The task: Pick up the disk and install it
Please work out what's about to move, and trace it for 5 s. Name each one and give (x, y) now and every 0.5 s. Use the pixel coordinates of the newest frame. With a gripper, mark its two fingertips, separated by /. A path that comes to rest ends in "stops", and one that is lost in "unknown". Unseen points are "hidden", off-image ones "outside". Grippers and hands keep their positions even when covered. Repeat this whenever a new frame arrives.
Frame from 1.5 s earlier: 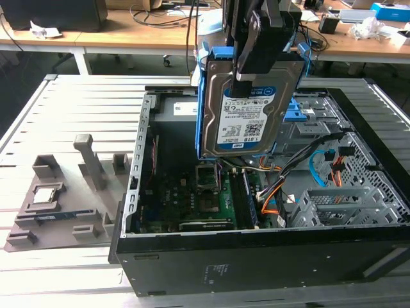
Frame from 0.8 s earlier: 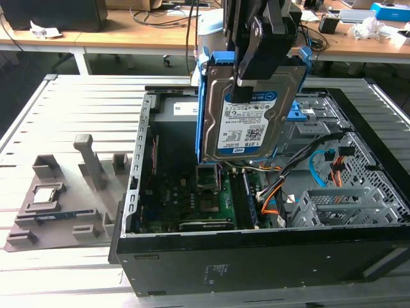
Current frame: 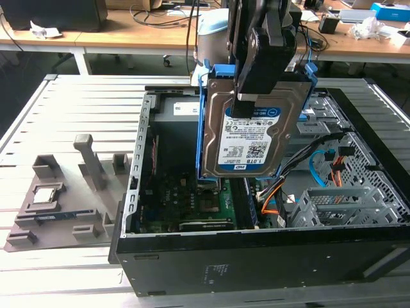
hard disk in blue caddy: (251, 124) (267, 124) (283, 124) (306, 124) (341, 124) (361, 124) (380, 125) (393, 125) (402, 127) (402, 131) (402, 136)
gripper: (239, 108)/(244, 123) (241, 108)/(246, 123) (264, 106)/(270, 121) (290, 104)/(298, 119) (323, 102)/(332, 116) (344, 100)/(355, 114) (368, 99)/(380, 112) (385, 97)/(398, 111) (392, 97)/(406, 110) (392, 99)/(406, 113) (394, 108)/(408, 123)

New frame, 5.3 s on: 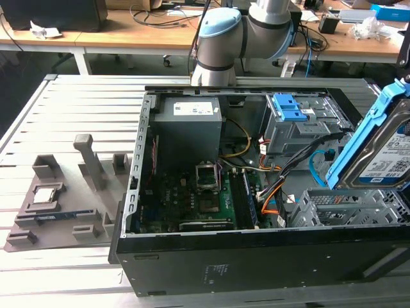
hard disk in blue caddy: (401, 141) (400, 145) (398, 146) (394, 146) (389, 151) (383, 155) (378, 159) (374, 164) (369, 169) (364, 176) (361, 181)
gripper: (393, 112)/(407, 128) (393, 117)/(408, 132) (393, 117)/(408, 133) (388, 117)/(402, 133) (384, 122)/(397, 138) (377, 126)/(389, 141) (375, 129)/(387, 145) (371, 136)/(382, 151) (367, 142)/(378, 157) (363, 149)/(373, 164) (360, 154)/(370, 169)

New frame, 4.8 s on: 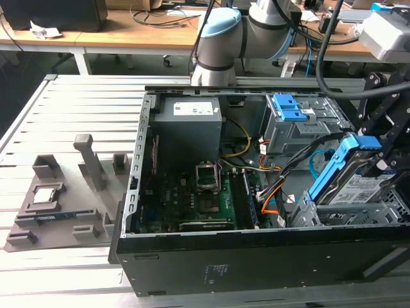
hard disk in blue caddy: (361, 180) (360, 182) (358, 184) (357, 186) (356, 188) (347, 199) (335, 214) stops
gripper: (361, 151)/(371, 167) (359, 155)/(369, 170) (357, 158)/(366, 173) (355, 161)/(364, 176) (354, 162)/(364, 177) (354, 162)/(364, 177) (353, 160)/(365, 179) (357, 167)/(361, 173) (359, 169)/(359, 170) (359, 169)/(359, 170) (362, 169)/(362, 169)

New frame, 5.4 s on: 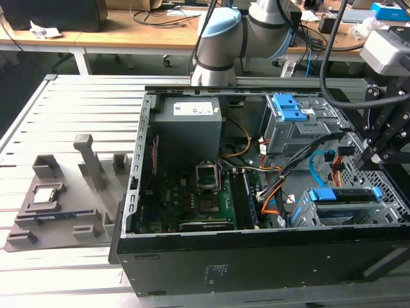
gripper: (366, 162)/(366, 162) (363, 154)/(363, 154) (361, 151)/(361, 151) (356, 144)/(357, 144) (352, 137)/(352, 138) (352, 137)/(352, 138) (352, 137)/(352, 138) (348, 132)/(356, 143) (346, 137)/(354, 148) (346, 140)/(354, 151) (343, 139)/(351, 150)

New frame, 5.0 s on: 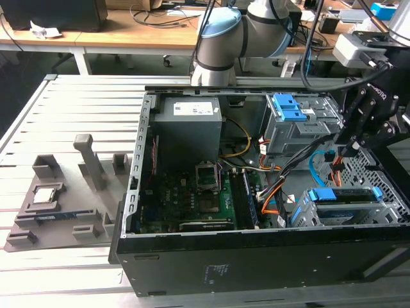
black SATA power connector with colored wires: (347, 151) (347, 152) (347, 153) (347, 154) (348, 155) (348, 156) (350, 159) (352, 163) (355, 168) (357, 173) (360, 178)
gripper: (343, 139)/(351, 150) (344, 142)/(352, 153) (346, 145)/(349, 150) (347, 146)/(349, 149) (347, 147)/(349, 149) (348, 148)/(350, 151) (350, 151)/(352, 154) (351, 154)/(354, 157) (355, 159)/(357, 162) (358, 164)/(361, 167) (361, 169)/(364, 172)

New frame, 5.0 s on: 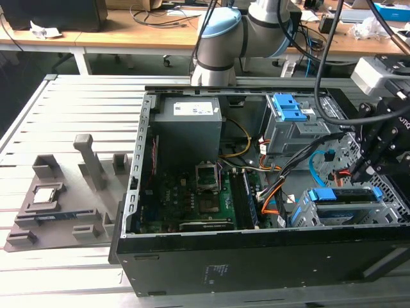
black SATA power connector with colored wires: (360, 178) (362, 181) (362, 184) (362, 185) (362, 186) (361, 187) stops
gripper: (361, 169)/(364, 172) (364, 173)/(366, 176) (364, 175)/(366, 178) (363, 176)/(365, 180) (363, 178)/(365, 181) (362, 179)/(364, 183) (363, 181)/(365, 184) (363, 181)/(365, 185) (362, 179)/(366, 187) (365, 175)/(370, 182) (371, 166)/(376, 174)

